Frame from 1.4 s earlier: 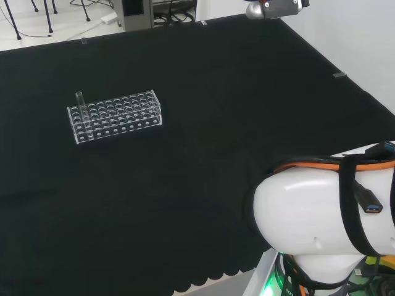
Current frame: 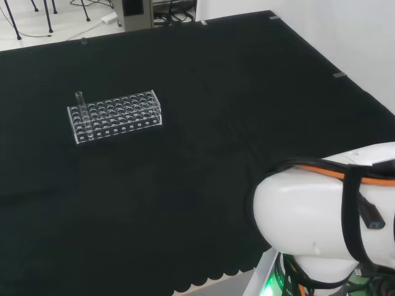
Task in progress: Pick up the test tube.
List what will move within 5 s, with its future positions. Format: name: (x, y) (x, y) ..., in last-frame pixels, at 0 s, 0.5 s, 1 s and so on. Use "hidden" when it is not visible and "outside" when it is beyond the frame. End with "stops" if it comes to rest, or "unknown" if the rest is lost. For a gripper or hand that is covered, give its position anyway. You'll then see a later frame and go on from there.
robot's hand: outside outside outside outside (128, 8) (98, 34) (72, 60) (74, 84) (85, 90) (86, 99) (77, 95)

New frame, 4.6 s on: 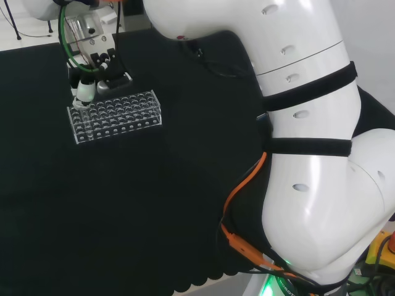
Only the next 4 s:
clear test tube: (85, 115) (85, 115) (85, 115) (85, 115) (85, 115) (82, 109) (80, 103) (77, 92) (75, 79)
robot's hand: (85, 99) (76, 94) (83, 103) (82, 101) (80, 105) (82, 94) (78, 88) (74, 78) (73, 66)

